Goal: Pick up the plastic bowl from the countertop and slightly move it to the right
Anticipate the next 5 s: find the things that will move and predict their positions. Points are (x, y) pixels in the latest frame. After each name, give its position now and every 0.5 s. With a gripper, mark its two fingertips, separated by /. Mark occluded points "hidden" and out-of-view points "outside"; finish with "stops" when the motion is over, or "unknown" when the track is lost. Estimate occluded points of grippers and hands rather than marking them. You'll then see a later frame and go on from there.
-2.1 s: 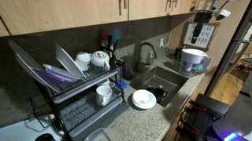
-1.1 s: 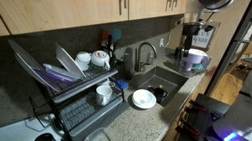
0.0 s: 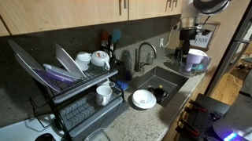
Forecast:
gripper: (183, 60)/(184, 62) (182, 69)/(180, 72) (171, 77)/(167, 80) (158, 85)/(151, 90) (154, 95)/(144, 100) (153, 95)/(144, 101) (153, 101)/(142, 106) (147, 110)/(134, 118) (136, 114)/(122, 123) (129, 125)/(115, 138) (127, 133)/outside

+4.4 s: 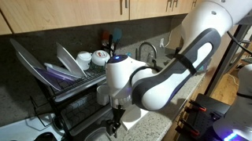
clear plastic bowl: (100, 139) (100, 139) (100, 139) (100, 139) (100, 139) (105, 139) (109, 139) (113, 134) (119, 128) (125, 124) (129, 123)
gripper: (130, 123)/(116, 135) (127, 132)/outside (128, 137)/outside (128, 139)/outside (128, 138)/outside (130, 132)/outside (131, 131)/(126, 137) (129, 132)/(129, 133) (135, 126)/(135, 127) (140, 121)/(140, 122) (145, 119)/(143, 121)

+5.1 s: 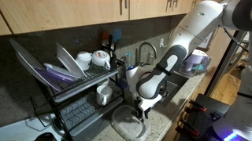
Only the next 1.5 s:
gripper: (146, 118)/(143, 121) (149, 113)/(140, 121) (152, 111)/(143, 121) (157, 110)/(149, 121)

